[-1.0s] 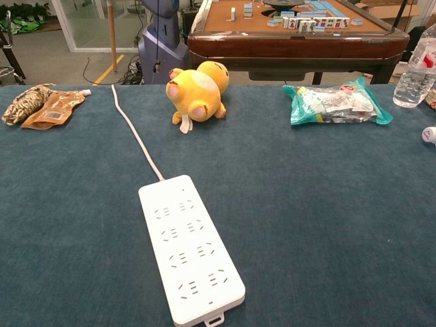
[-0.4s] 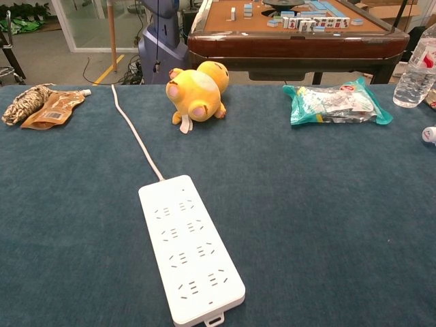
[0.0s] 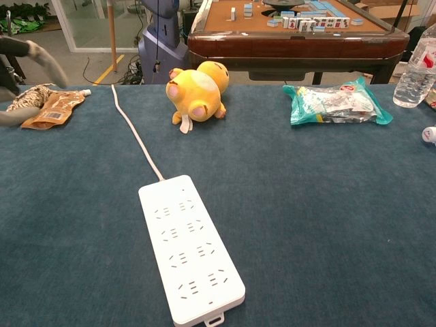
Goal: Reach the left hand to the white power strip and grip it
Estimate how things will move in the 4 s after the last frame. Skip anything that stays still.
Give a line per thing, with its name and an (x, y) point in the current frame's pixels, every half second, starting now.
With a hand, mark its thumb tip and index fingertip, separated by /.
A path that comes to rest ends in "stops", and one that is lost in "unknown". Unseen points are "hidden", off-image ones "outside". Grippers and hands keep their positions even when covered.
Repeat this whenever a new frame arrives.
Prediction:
left robot hand: (37, 110)/(64, 85) (140, 158)/(168, 144) (158, 179)/(185, 169) (165, 191)/(192, 181) (157, 206)/(183, 196) (142, 203)/(168, 194) (141, 206)/(168, 196) (83, 147)/(113, 134) (3, 114)/(33, 102)

